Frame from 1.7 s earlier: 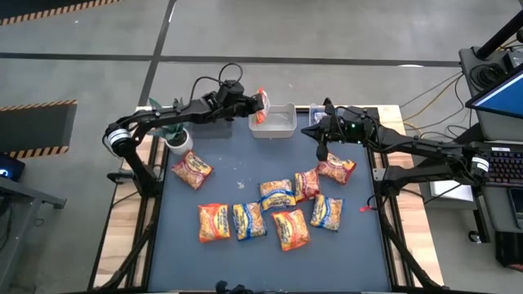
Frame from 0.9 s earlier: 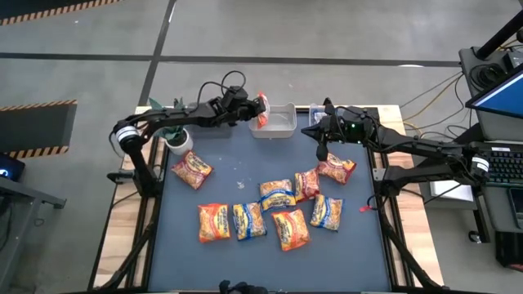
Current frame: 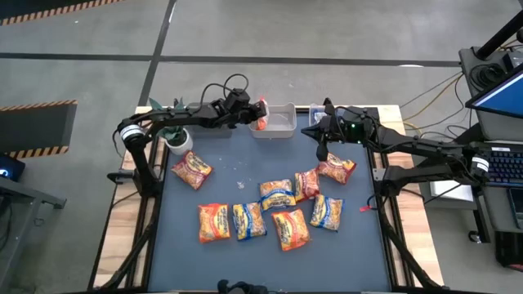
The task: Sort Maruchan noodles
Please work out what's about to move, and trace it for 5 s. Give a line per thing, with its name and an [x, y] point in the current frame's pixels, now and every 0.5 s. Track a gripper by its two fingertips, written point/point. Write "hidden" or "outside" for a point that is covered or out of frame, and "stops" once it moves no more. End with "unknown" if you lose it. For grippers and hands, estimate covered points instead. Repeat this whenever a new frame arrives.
robot's left gripper: [260, 114]/[260, 114] [257, 116]/[258, 115] [258, 117]/[260, 116] [248, 114]/[251, 113] [247, 113]/[249, 115] [239, 151]/[240, 154] [212, 172]/[213, 175] [207, 167]/[207, 176] [210, 164]/[211, 172] stops

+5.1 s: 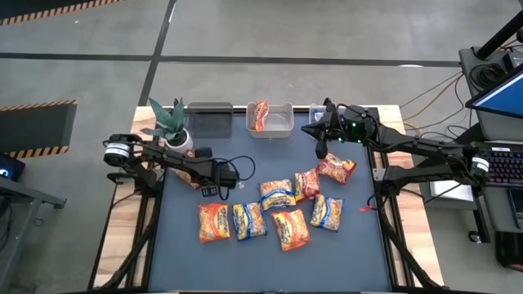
dark red noodle packet: [192, 170] [193, 170] [205, 172] [214, 173] [223, 172] [227, 172] [230, 172] [232, 172] stops
robot's left gripper: [207, 167]/[208, 171] [212, 173]/[212, 173] [225, 171]/[225, 171] [206, 175]/[206, 175] [230, 176]/[230, 176] [223, 177]/[223, 177] [214, 170]/[214, 170] [228, 172]/[229, 175] [234, 174]/[235, 176] [223, 175]/[224, 177] [218, 177]/[219, 178]
robot's right gripper: [301, 129]/[301, 128] [301, 129]/[301, 128] [301, 129]/[301, 128] [301, 128]/[301, 128] [301, 128]/[301, 128] [301, 128]/[301, 128] [299, 130]/[299, 130] [297, 138]/[297, 138] [288, 141]/[288, 141] [265, 151]/[265, 151] [254, 159]/[254, 158]

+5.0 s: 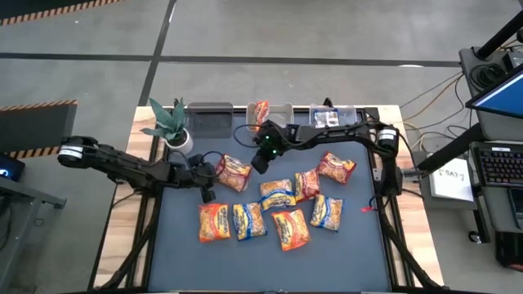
robot's left gripper: [218, 177]/[219, 178] [219, 177]/[220, 178] [226, 178]/[226, 180] [229, 177]/[229, 179] [226, 179]/[227, 181] [227, 180]/[228, 181] [228, 179]/[228, 181] [228, 179]/[229, 181] [228, 178]/[229, 180] [228, 167]/[231, 175] [235, 167]/[237, 180]
robot's right gripper: [254, 159]/[254, 158] [250, 162]/[252, 160] [253, 173]/[259, 164] [253, 176]/[259, 167] [250, 172]/[257, 165] [247, 171]/[253, 163] [240, 175]/[244, 167] [240, 171]/[243, 167] [241, 170]/[242, 166] [242, 178]/[243, 173] [242, 181]/[242, 176]

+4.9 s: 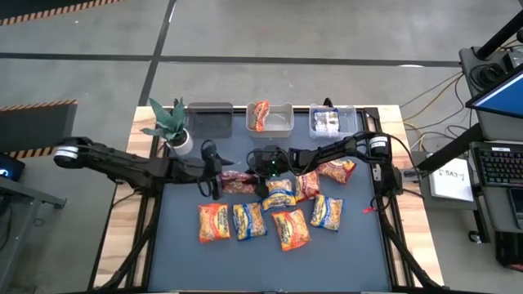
dark red noodle packet: [238, 182] [238, 183] [239, 183] [239, 183] [240, 172] [233, 134] [214, 101] [219, 105] [220, 110] [217, 116] [216, 118]
robot's left gripper: [234, 164]/[237, 177] [236, 173]/[239, 184] [237, 172]/[239, 183] [237, 175]/[239, 181] [239, 167]/[240, 173] [228, 127]/[232, 131] [206, 104]/[212, 106] [216, 108]/[222, 109] [218, 110]/[223, 112] [220, 112]/[228, 114] [219, 109]/[228, 112]
robot's right gripper: [242, 181]/[242, 176] [243, 182]/[242, 177] [242, 184]/[242, 175] [243, 184]/[243, 171] [258, 173]/[257, 160] [275, 147]/[276, 133] [281, 140]/[282, 126] stops

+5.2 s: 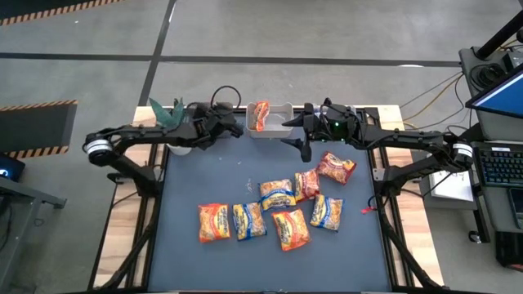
blue noodle packet: [277, 194] [277, 194] [277, 194] [277, 194] [277, 194] [277, 194] [276, 194] [276, 188] [277, 178] [277, 168] [277, 164]
robot's left gripper: [223, 109]/[231, 113] [241, 147]/[242, 157] [246, 160]/[247, 169] [247, 166]/[247, 176] [247, 166]/[247, 176] [248, 166]/[248, 176] [248, 166]/[248, 176] [248, 166]/[249, 175] [249, 165]/[249, 175] [253, 165]/[254, 175] [263, 165]/[263, 168]
robot's right gripper: [281, 139]/[282, 126] [280, 154]/[281, 144] [278, 183]/[278, 177] [279, 194]/[281, 190] [280, 193]/[281, 188] [278, 192]/[279, 187] [279, 190]/[279, 190] [275, 197]/[275, 197] [271, 170]/[271, 170] [281, 171]/[281, 171] [294, 157]/[294, 157]

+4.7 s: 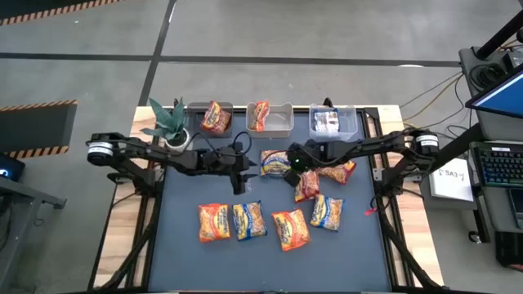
blue noodle packet: [277, 164] [276, 164] [276, 163] [274, 163] [273, 163] [271, 163] [271, 162] [286, 151] [311, 133] [337, 115] [343, 115]
robot's left gripper: [257, 166]/[258, 174] [264, 162]/[264, 162] [263, 163]/[263, 163] [261, 162]/[261, 162] [261, 162]/[261, 162] [261, 162]/[261, 162] [261, 160]/[261, 160] [255, 149]/[255, 149] [248, 137]/[248, 137] [245, 131]/[245, 131] [245, 131]/[245, 131]
robot's right gripper: [291, 164]/[291, 164] [292, 158]/[293, 158] [288, 160]/[296, 156] [285, 160]/[296, 156] [275, 163]/[285, 159] [274, 162]/[280, 159] [275, 161]/[277, 160] [279, 152]/[281, 150] [308, 118]/[310, 117] [340, 105]/[343, 103] [347, 108]/[350, 107]

